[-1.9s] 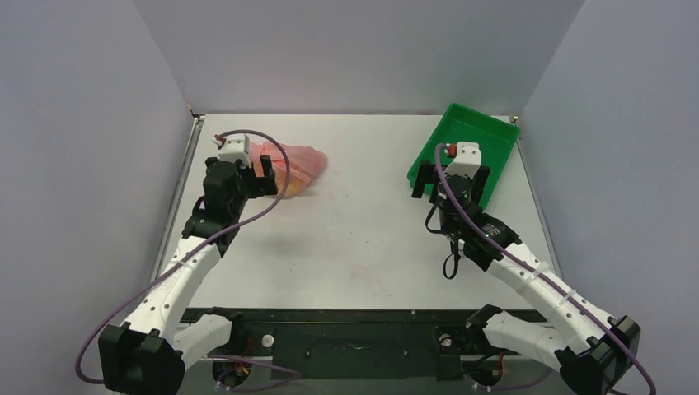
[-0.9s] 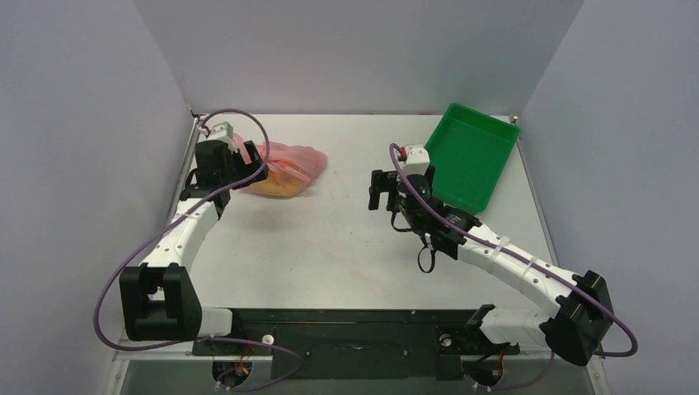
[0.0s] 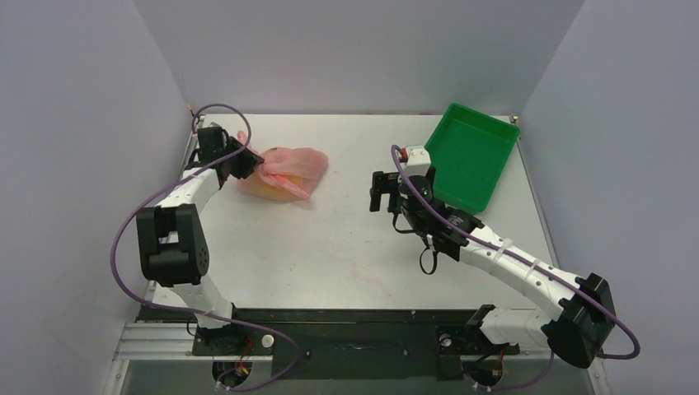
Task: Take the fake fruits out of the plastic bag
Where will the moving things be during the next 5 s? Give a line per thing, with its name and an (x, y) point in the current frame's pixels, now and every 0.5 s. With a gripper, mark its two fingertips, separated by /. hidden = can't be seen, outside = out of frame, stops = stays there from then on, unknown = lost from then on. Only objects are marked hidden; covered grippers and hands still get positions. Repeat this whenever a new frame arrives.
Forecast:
pink plastic bag: (283, 173) (303, 216) (315, 242) (315, 243) (315, 244) (308, 218) (296, 200) (288, 198) (289, 199) (297, 199) (298, 199)
yellow fake bananas: (277, 187) hidden hidden hidden hidden (294, 219) (280, 213) (269, 207) (271, 207) (278, 208) (280, 208)
robot's left gripper: (260, 164)/(263, 160) (278, 222)/(278, 221) (284, 243)/(290, 237) (270, 236)/(279, 230) (271, 243)/(283, 234) (255, 217)/(273, 209) (261, 186)/(277, 179) (253, 181)/(265, 175) (261, 178)/(265, 176) (270, 181)/(270, 181) (275, 178)/(275, 178)
robot's right gripper: (372, 190)/(404, 187) (336, 226)/(365, 213) (304, 271)/(328, 247) (298, 261)/(323, 243) (296, 249)/(317, 234) (306, 224)/(306, 224) (281, 189)/(281, 189) (283, 186)/(283, 186) (279, 189)/(279, 189) (289, 185)/(296, 182) (291, 186)/(307, 179)

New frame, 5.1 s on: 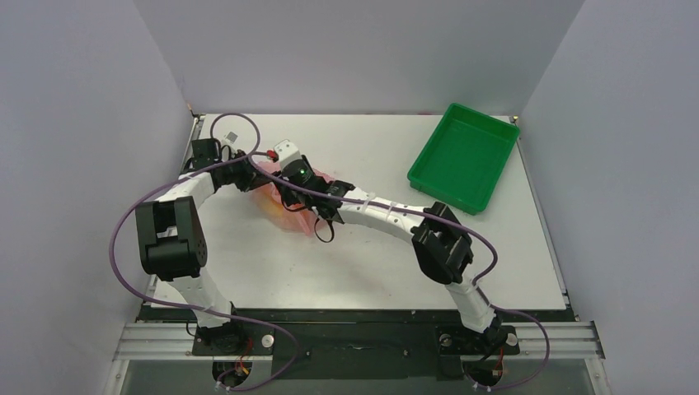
robot's left gripper: (275, 178)/(275, 178) (272, 177)/(272, 177) (272, 177)/(272, 177) (272, 177)/(272, 177) (271, 177)/(271, 177) (264, 175)/(264, 175) (261, 176)/(261, 176) (261, 177)/(261, 177) (257, 176)/(262, 171) (269, 177)/(282, 173) (273, 186)/(286, 183)

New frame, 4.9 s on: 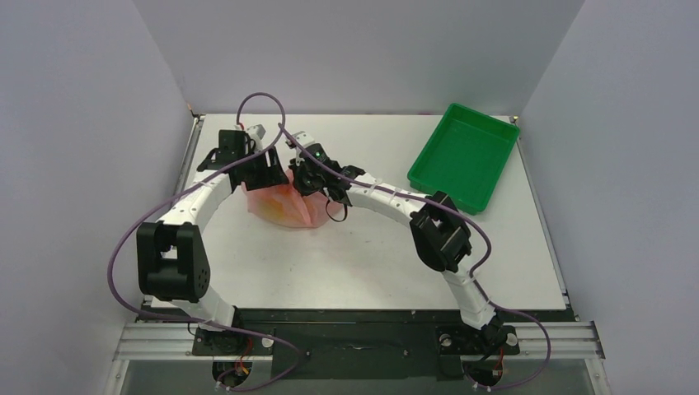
robot's left gripper: (273, 184)/(287, 181) (273, 183)/(274, 183) (262, 179)/(262, 179) (265, 176)/(265, 176) (267, 177)/(267, 177) (268, 178)/(268, 178) (266, 176)/(266, 176) (266, 176)/(266, 176) (266, 176)/(266, 176) (261, 177)/(261, 177) (261, 180)/(261, 180)
robot's right gripper: (293, 186)/(293, 186) (294, 187)/(294, 187) (303, 181)/(303, 181) (293, 177)/(305, 172) (276, 175)/(289, 168) (284, 177)/(287, 175) (283, 177)/(290, 173) (278, 179)/(290, 172) (282, 176)/(283, 176) (290, 177)/(290, 177) (316, 174)/(316, 174)

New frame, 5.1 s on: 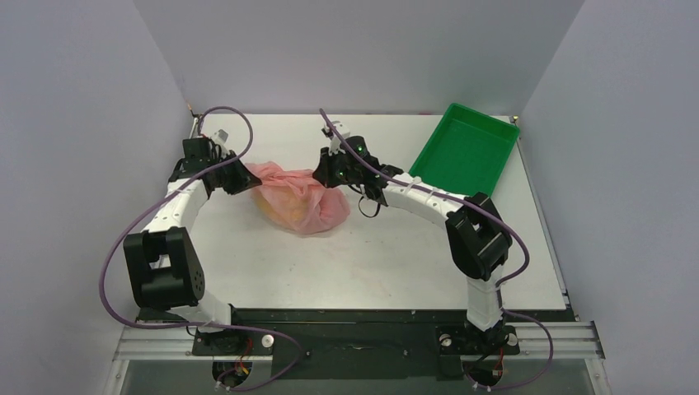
pink plastic bag: (299, 200) (300, 201) (300, 203) (299, 204) (296, 200) (296, 199) (297, 200) (298, 202) (293, 188) (291, 167) (287, 185)
yellow fake bananas: (284, 210) (285, 211) (285, 212) (286, 214) (287, 217) (288, 218) (288, 218) (288, 218) (292, 210) (296, 195) (288, 193)
robot's left gripper: (260, 182)/(260, 182) (246, 190)/(262, 181) (262, 165)/(284, 165) (269, 177)/(275, 177) (236, 189)/(236, 189) (235, 189)/(237, 187) (262, 168)/(285, 174) (254, 164)/(273, 167) (212, 143)/(212, 143) (216, 139)/(216, 139) (234, 179)/(234, 179)
robot's right gripper: (315, 175)/(315, 175) (313, 176)/(313, 176) (312, 178)/(312, 178) (312, 178)/(312, 178) (317, 178)/(317, 178) (323, 173)/(323, 173) (321, 174)/(321, 174) (320, 174)/(320, 174) (324, 170)/(324, 170) (307, 114)/(307, 114) (325, 181)/(342, 175)

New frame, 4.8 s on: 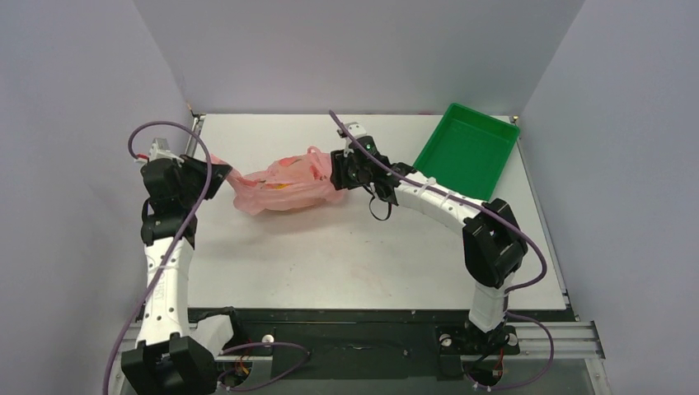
robot's left gripper: (229, 166)/(229, 166) (236, 182)/(236, 182) (236, 188)/(236, 188) (224, 198)/(227, 193) (221, 172)/(239, 165) (257, 160)/(280, 159) (271, 170)/(292, 170) (285, 180)/(305, 181) (295, 196)/(314, 199) (283, 170)/(283, 170) (245, 147)/(245, 147)
robot's right gripper: (331, 178)/(341, 175) (301, 168)/(326, 158) (322, 151)/(322, 151) (339, 134)/(339, 134) (327, 140)/(354, 142) (344, 160)/(370, 170) (305, 186)/(325, 194) (306, 202)/(306, 202) (309, 208)/(309, 208) (318, 213)/(318, 213) (344, 227)/(344, 227)

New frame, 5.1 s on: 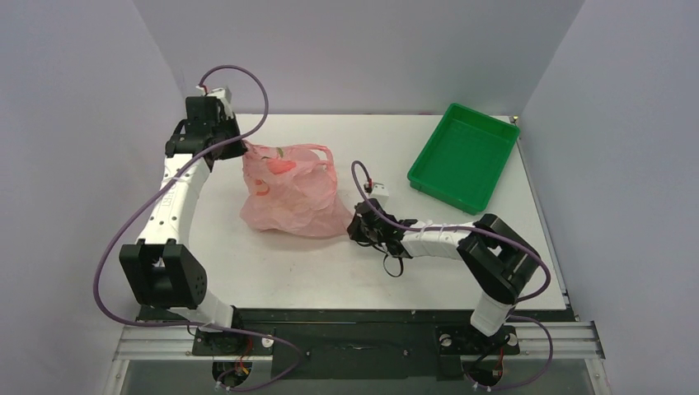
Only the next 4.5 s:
pink plastic bag: (294, 193) (296, 196) (297, 196) (297, 196) (293, 198) (290, 200) (296, 206) (297, 208) (301, 202) (310, 195)
yellow fake bananas: hidden hidden (297, 199) (297, 201) (286, 203) (276, 206) (282, 210) (284, 212) (293, 206) (306, 199)
robot's left gripper: (245, 148)/(245, 148) (245, 154)/(252, 151) (245, 177)/(261, 171) (267, 205)/(280, 199) (245, 207)/(259, 198) (267, 228)/(274, 221) (276, 223)/(276, 223) (281, 228)/(281, 228) (281, 227)/(281, 227) (273, 226)/(273, 226)
robot's right gripper: (348, 230)/(348, 230) (352, 231)/(354, 231) (332, 198)/(355, 194) (313, 187)/(319, 186) (276, 250)/(276, 250) (278, 244)/(278, 244) (299, 216)/(318, 202) (316, 180)/(337, 173) (335, 161)/(335, 161) (374, 132)/(374, 132)

